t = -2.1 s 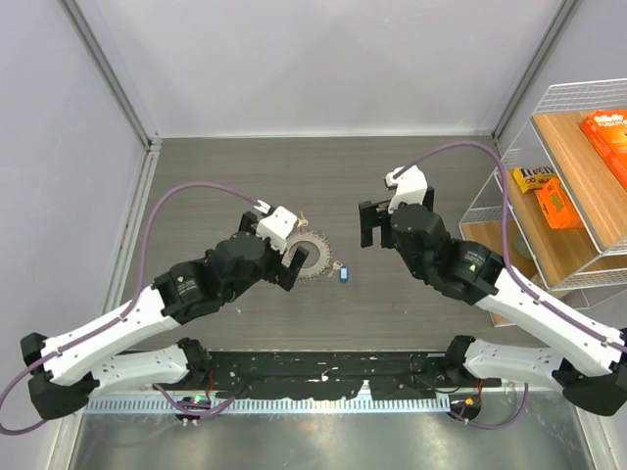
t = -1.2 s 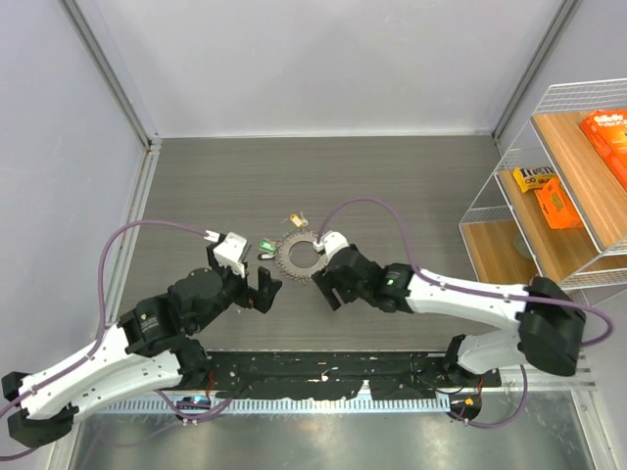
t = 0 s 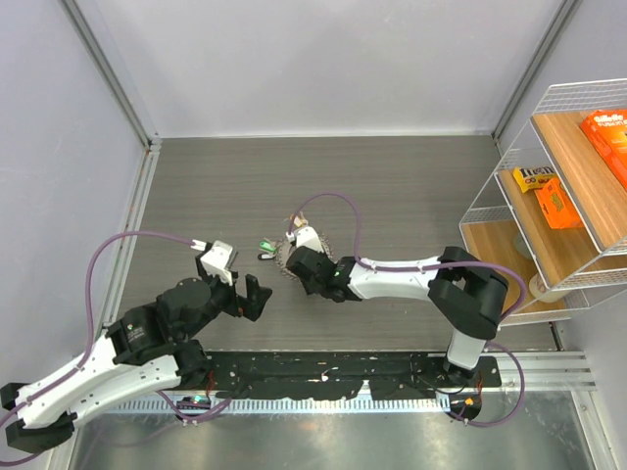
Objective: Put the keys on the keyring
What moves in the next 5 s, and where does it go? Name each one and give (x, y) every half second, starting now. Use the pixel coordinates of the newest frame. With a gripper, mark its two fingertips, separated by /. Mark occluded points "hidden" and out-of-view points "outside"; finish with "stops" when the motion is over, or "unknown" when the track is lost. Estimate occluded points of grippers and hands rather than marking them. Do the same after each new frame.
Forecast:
metal keyring disc with small rings and attached keys: (305, 255) (305, 255) (305, 255) (306, 256) (305, 262) (300, 278) (295, 282) (289, 273) (282, 276) (281, 279) (281, 284)
robot's left gripper: (241, 274)/(272, 288) (242, 274)/(274, 288) (243, 275)/(275, 289) (243, 275)/(275, 289) (246, 276)/(276, 293) (256, 276)/(279, 300) (264, 275)/(286, 298) (267, 261)/(292, 286) (271, 254)/(296, 281) (276, 259)/(292, 278) (283, 267)/(289, 274)
robot's right gripper: (309, 278)/(321, 272) (312, 276)/(322, 271) (314, 275)/(320, 272) (317, 272)/(318, 271) (316, 273)/(316, 273) (297, 267)/(298, 267) (296, 261)/(296, 261) (291, 254)/(291, 254) (282, 259)/(283, 259) stops

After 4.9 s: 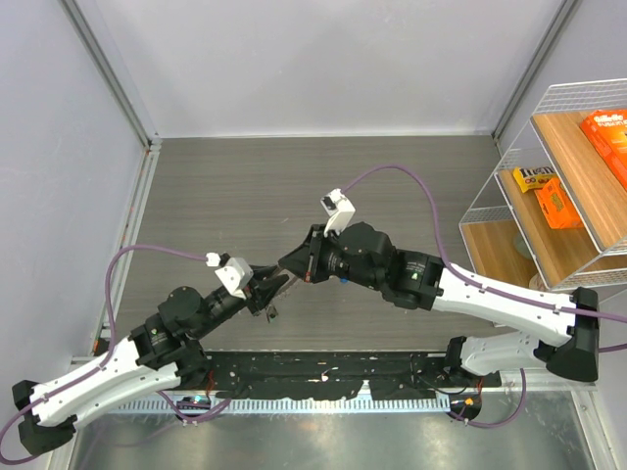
metal keyring disc with small rings and attached keys: (280, 283) (284, 287) (285, 293) (276, 303) (284, 315) (290, 333) (292, 343) (286, 348) (279, 351) (276, 353) (275, 355)
robot's left gripper: (283, 267)/(289, 274) (282, 269)/(287, 276) (284, 273)/(289, 281) (284, 278)/(288, 286) (289, 298)/(291, 307) (299, 318)/(299, 328) (302, 328)/(301, 338) (299, 333)/(297, 343) (296, 335)/(293, 345) (295, 337)/(292, 347) (294, 340)/(291, 349)
robot's right gripper: (282, 261)/(282, 261) (282, 266)/(282, 266) (282, 273)/(283, 273) (287, 276)/(292, 274) (315, 272)/(322, 263) (327, 322)/(327, 300) (322, 354)/(315, 328) (309, 353)/(303, 333) (303, 361)/(296, 344) (300, 358)/(295, 344) (296, 354)/(292, 342)

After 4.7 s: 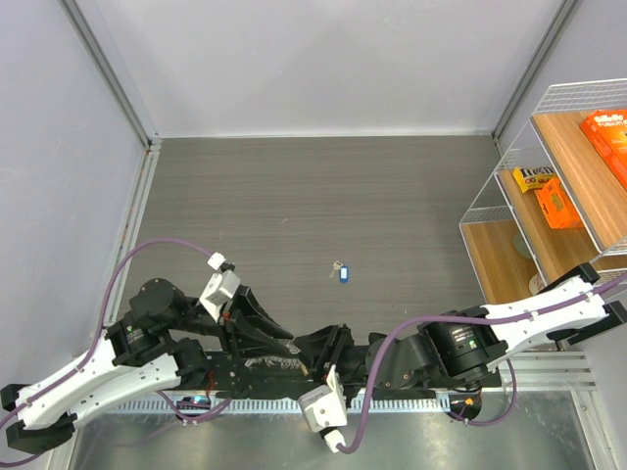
metal keyring disc with small rings and attached keys: (275, 353) (274, 355) (272, 357) (275, 359) (278, 359) (280, 355) (282, 351) (285, 356) (285, 367) (281, 369) (278, 356)
robot's left gripper: (294, 339)/(291, 348) (293, 342)/(290, 351) (292, 346)/(288, 355) (292, 347)/(288, 357) (295, 339)/(285, 365) (291, 306)/(290, 336) (278, 302)/(276, 335) (287, 311)/(284, 338) (284, 329)/(284, 332) (282, 332)/(282, 333) (285, 327)/(285, 328)
robot's right gripper: (299, 355)/(294, 343) (295, 354)/(291, 344) (292, 353)/(290, 348) (292, 354)/(292, 353) (295, 344)/(295, 343) (296, 349)/(296, 347) (291, 342)/(291, 341) (288, 332)/(288, 330) (284, 331)/(284, 329) (281, 333)/(282, 332) (281, 331)/(284, 323)

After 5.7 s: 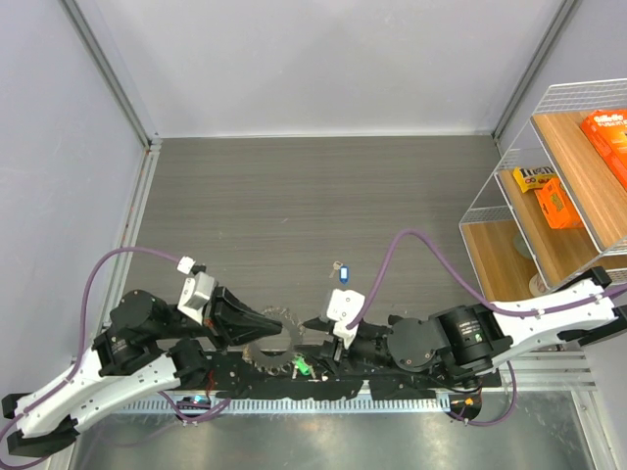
robot's left gripper: (283, 325)/(283, 325) (282, 308)/(283, 313) (252, 276)/(266, 290) (230, 272)/(250, 282) (238, 282)/(259, 290) (231, 283)/(252, 287) stops
robot's right gripper: (296, 347)/(303, 325) (303, 321)/(318, 301) (289, 312)/(307, 298) (274, 308)/(290, 298) (266, 298)/(281, 290) (266, 298)/(277, 292) (278, 306)/(292, 300) (278, 304)/(293, 301) (276, 303)/(290, 303) (271, 307)/(284, 307) (271, 311)/(284, 310)

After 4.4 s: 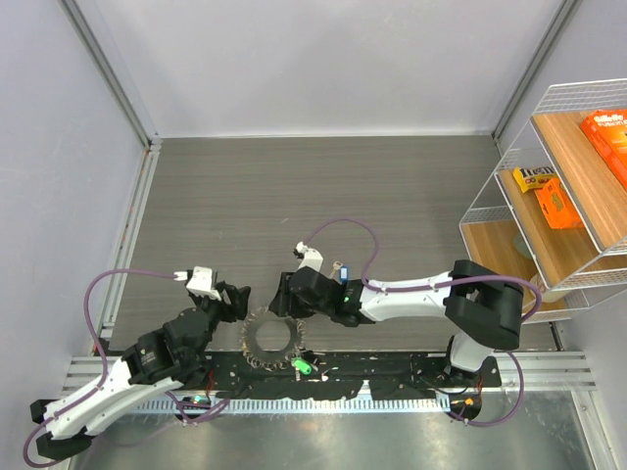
metal keyring disc with small rings and attached keys: (272, 337) (272, 337) (272, 337) (274, 336) (275, 336) (277, 336) (276, 337) (273, 339) (274, 341) (283, 346) (293, 352)
robot's left gripper: (227, 282)/(249, 286) (227, 282)/(249, 286) (227, 282)/(249, 286) (227, 282)/(249, 286) (227, 282)/(249, 286) (227, 282)/(249, 286) (227, 282)/(250, 286) (227, 282)/(250, 286) (227, 282)/(250, 286) (245, 289)/(265, 296) (256, 288)/(271, 303)
robot's right gripper: (271, 307)/(284, 306) (271, 311)/(284, 310) (265, 309)/(278, 308) (275, 315)/(288, 314) (279, 314)/(293, 313) (280, 305)/(296, 305) (280, 303)/(295, 303) (288, 306)/(289, 306) (295, 307)/(296, 307) (291, 295)/(291, 295) (295, 305)/(295, 304)

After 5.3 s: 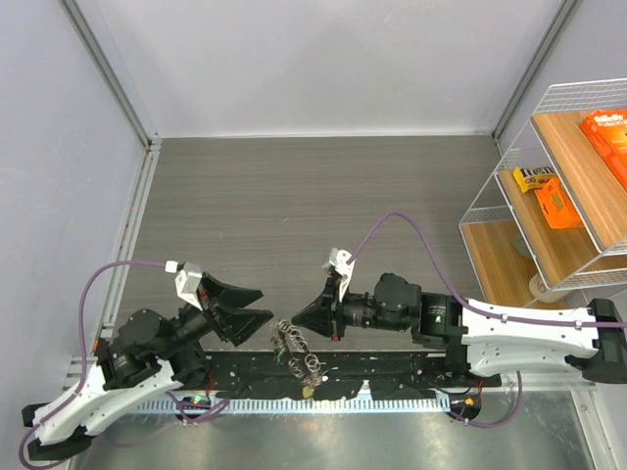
robot's left gripper: (263, 292)/(273, 310) (271, 295)/(276, 313) (272, 293)/(273, 313) (272, 293)/(270, 313) (275, 299)/(270, 317) (276, 309)/(270, 323) (284, 317)/(279, 328) (284, 318)/(279, 329) (279, 314)/(276, 327) (275, 314)/(273, 323) (267, 309)/(267, 321)
robot's right gripper: (293, 318)/(293, 318) (294, 313)/(294, 312) (292, 318)/(292, 318) (290, 325)/(290, 324) (288, 331)/(288, 331) (287, 330)/(287, 329) (287, 327)/(287, 327) (289, 318)/(289, 318) (286, 313)/(286, 313) (282, 312)/(282, 311) (281, 304)/(281, 303)

